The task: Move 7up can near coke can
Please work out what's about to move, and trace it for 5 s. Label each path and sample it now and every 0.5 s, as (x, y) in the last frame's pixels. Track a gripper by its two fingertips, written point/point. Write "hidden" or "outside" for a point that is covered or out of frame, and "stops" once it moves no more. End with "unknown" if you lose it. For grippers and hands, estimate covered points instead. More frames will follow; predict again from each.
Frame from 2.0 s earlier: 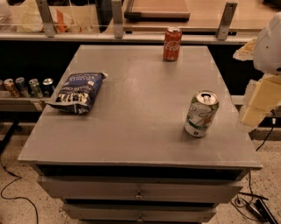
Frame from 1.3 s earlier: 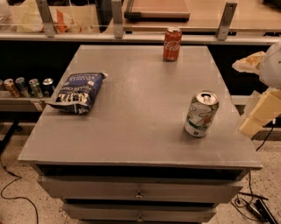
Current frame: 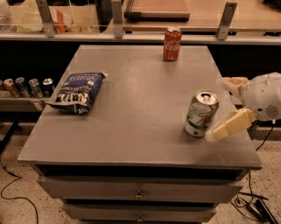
white and green 7up can: (202, 114) (202, 114) (202, 114) (201, 114) (201, 112) (201, 111) (204, 104) (207, 96) (207, 97) (204, 81) (203, 66)
robot gripper with yellow fingers: (208, 137)/(218, 81) (206, 138)/(212, 84) (204, 140)/(206, 87) (201, 136)/(203, 90) (193, 126)/(201, 97) (193, 125)/(201, 98) (196, 118)/(204, 91) (198, 111)/(207, 83) (198, 112)/(207, 83) (194, 94)/(203, 69) (192, 77)/(202, 56)

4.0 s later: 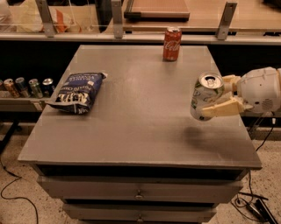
white and green 7up can: (207, 97) (204, 81) (203, 66) (202, 54) (199, 51) (196, 51) (193, 51) stops
robot gripper with yellow fingers: (198, 112)/(207, 83) (194, 94)/(203, 69) (192, 77)/(202, 56) (191, 63)/(201, 46) (188, 58)/(198, 43) (186, 57)/(195, 44) (183, 56)/(192, 44) (182, 55)/(191, 43) (182, 55)/(191, 43) (181, 56)/(191, 42) (178, 60)/(192, 40)

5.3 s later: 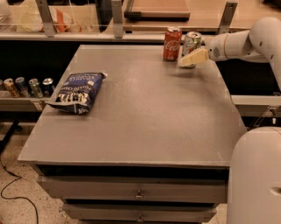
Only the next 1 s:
robot gripper with yellow fingers: (178, 64)/(196, 37) (182, 66)/(198, 38) (189, 68)/(202, 39)

